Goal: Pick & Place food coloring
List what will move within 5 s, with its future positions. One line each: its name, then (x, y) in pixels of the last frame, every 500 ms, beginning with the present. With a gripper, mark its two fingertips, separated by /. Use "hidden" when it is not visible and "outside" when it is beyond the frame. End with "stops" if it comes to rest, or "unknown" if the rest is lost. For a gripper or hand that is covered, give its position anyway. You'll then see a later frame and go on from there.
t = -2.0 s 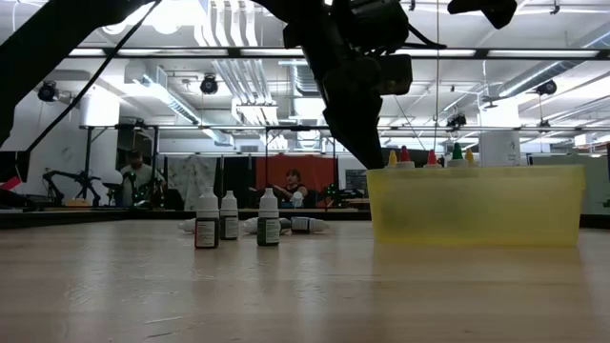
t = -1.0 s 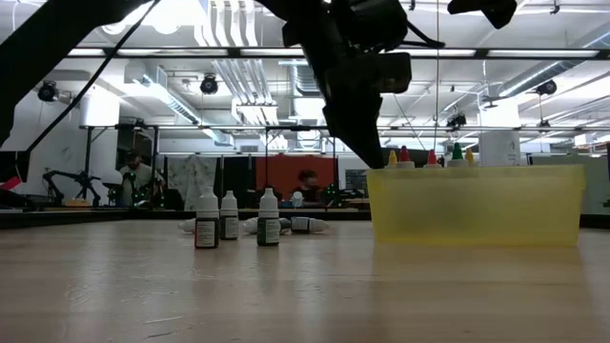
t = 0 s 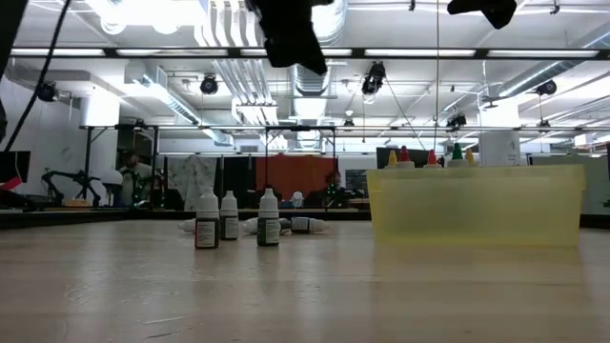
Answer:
robot's left gripper: (322, 69)/(322, 69) (269, 68)/(269, 68) (206, 104)/(206, 104) (197, 148)/(186, 136) (203, 182)/(187, 171) (198, 213)/(184, 207) (182, 213)/(173, 207) (173, 198)/(177, 194) (172, 195)/(183, 192) (186, 188)/(198, 180) (200, 203)/(211, 199)
robot's right gripper: (449, 11)/(449, 11) (442, 15)/(442, 15) (427, 26)/(427, 26) (424, 31)/(424, 31) stops

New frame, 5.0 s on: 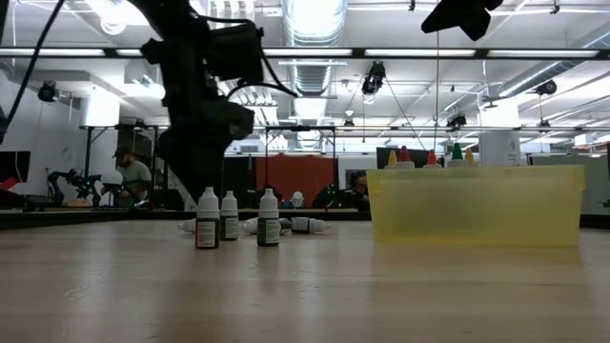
small white-capped food coloring bottle: (196, 226) (196, 226) (196, 226) (196, 226) (196, 226) (196, 226) (217, 199) (269, 133) (300, 93) hidden hidden
robot's left gripper: (200, 203)/(211, 199) (194, 214)/(202, 214) (196, 214)/(207, 213) (196, 222)/(208, 221) (192, 229)/(204, 229) (193, 229)/(199, 228) (196, 226)/(199, 225) (254, 160)/(257, 158) (311, 63)/(313, 60) outside outside
robot's right gripper: (423, 30)/(423, 30) (423, 30)/(423, 30) (423, 30)/(423, 30) (423, 30)/(423, 30) (423, 30)/(423, 30) (423, 30)/(423, 30) (423, 30)/(423, 30) (423, 30)/(423, 30) (431, 17)/(431, 17) outside outside

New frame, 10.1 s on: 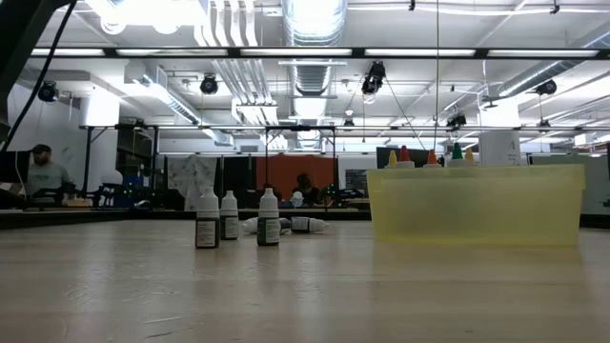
robot's right gripper: outside outside outside outside outside outside outside outside outside outside (395, 13)/(396, 15)

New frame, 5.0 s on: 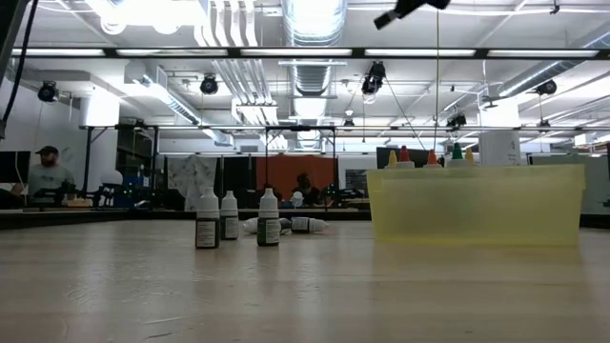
small white-capped food coloring bottle: (391, 16) (408, 50) (424, 82) (433, 107) hidden hidden hidden (472, 154) (451, 143) (437, 149) hidden
robot's right gripper: (395, 13)/(396, 15) (432, 41)/(432, 44) (435, 66)/(434, 70) (445, 99)/(444, 102) (477, 136)/(475, 139) (479, 172)/(477, 174) (469, 170)/(467, 171) (479, 142)/(476, 144) (467, 123)/(461, 125) (436, 134)/(430, 135) (439, 162)/(433, 162)

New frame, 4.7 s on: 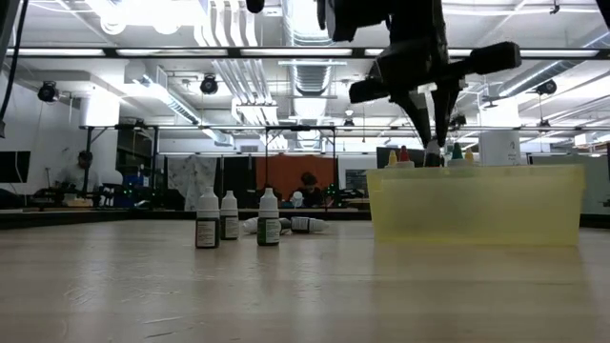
robot's right gripper: (439, 145)/(433, 145) (442, 171)/(436, 172) (458, 183)/(452, 184) (448, 188)/(442, 188) (460, 196)/(454, 196) (459, 198)/(453, 198) (464, 198)/(449, 198) (462, 187)/(446, 188) (411, 137)/(397, 141) (378, 115)/(370, 118) (382, 131)/(376, 134)

